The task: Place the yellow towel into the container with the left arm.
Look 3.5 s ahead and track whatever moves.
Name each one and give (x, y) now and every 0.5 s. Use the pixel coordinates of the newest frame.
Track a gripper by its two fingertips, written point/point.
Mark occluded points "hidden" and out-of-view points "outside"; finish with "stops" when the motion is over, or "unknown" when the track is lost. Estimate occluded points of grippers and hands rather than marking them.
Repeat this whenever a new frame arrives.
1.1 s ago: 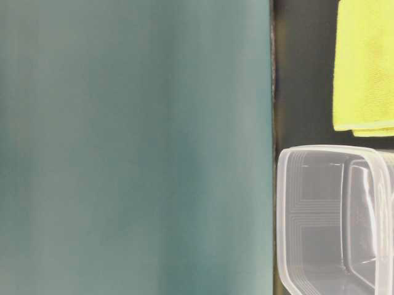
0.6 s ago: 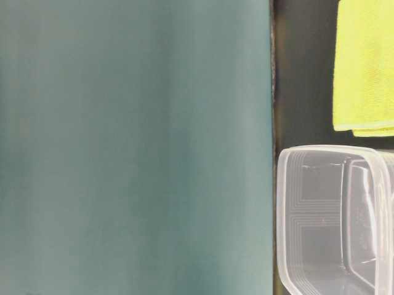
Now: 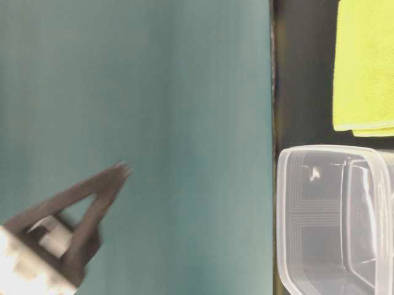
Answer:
yellow towel: (368, 66) (368, 69) (369, 72) (369, 75) (263, 134) (160, 192) (188, 206) (216, 221)
black robot gripper: (124, 163)/(130, 171) (214, 116)/(218, 124) (304, 69)/(306, 77) (392, 23)/(392, 31) (263, 100)/(263, 108) (135, 177)/(137, 183) (165, 195)/(167, 202) (196, 212)/(197, 221)

